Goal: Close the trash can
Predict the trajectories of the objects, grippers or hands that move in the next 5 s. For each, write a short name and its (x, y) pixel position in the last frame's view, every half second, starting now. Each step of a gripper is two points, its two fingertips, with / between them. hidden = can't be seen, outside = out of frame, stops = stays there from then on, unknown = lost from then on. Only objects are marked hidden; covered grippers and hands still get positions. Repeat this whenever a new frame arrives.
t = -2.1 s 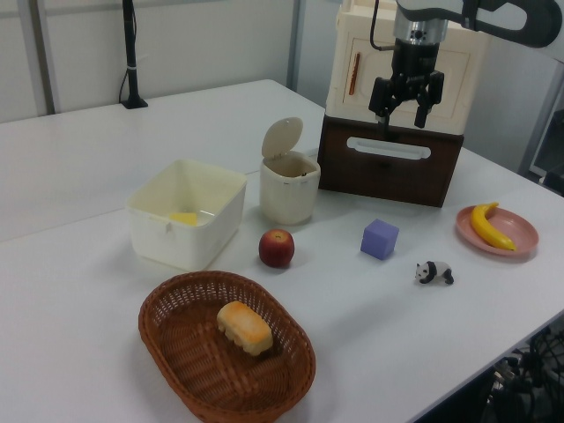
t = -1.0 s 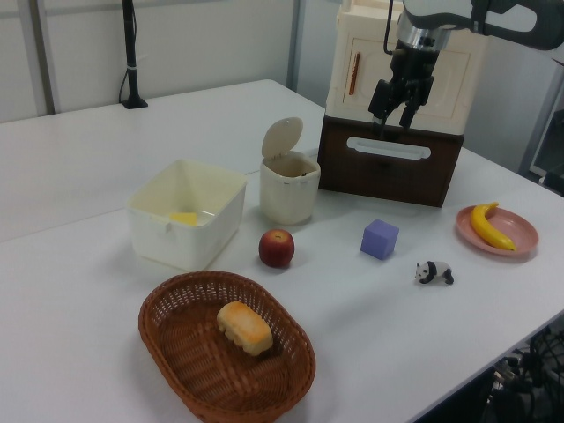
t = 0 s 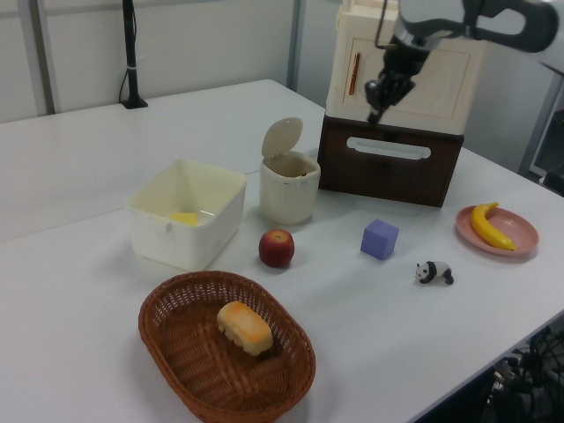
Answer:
white trash can lid: (282, 138) (282, 138) (282, 138) (282, 138) (282, 138) (282, 138) (282, 138) (283, 139) (285, 141) (287, 145) (288, 149)
gripper: (374, 123)/(374, 123) (332, 108)/(332, 108) (328, 91)/(328, 91) (298, 109)/(298, 109) (299, 105)/(299, 105) (294, 110)/(294, 110) (288, 117)/(288, 117) (289, 121)/(288, 121) (286, 123)/(286, 123) (293, 130)/(292, 130) (294, 141)/(294, 141)

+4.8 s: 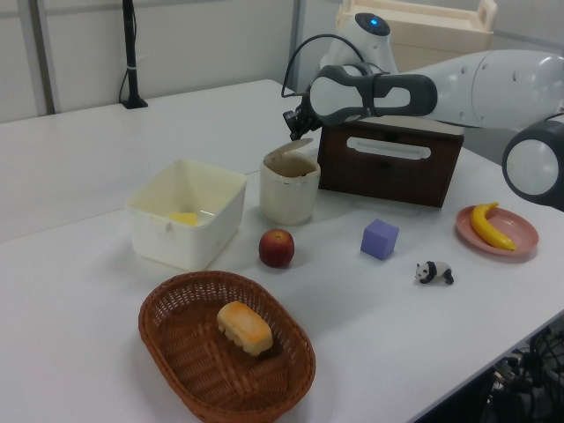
white trash can lid: (288, 148) (289, 151) (290, 155) (290, 158) (290, 164) stops
gripper: (294, 138)/(294, 138) (295, 142)/(295, 142) (298, 147)/(297, 147) (298, 155)/(298, 155) (298, 166)/(298, 166) (297, 169)/(296, 169) (307, 148)/(303, 149) (374, 145)/(346, 152) (421, 139)/(387, 147) (416, 133)/(382, 141) (406, 129)/(372, 135)

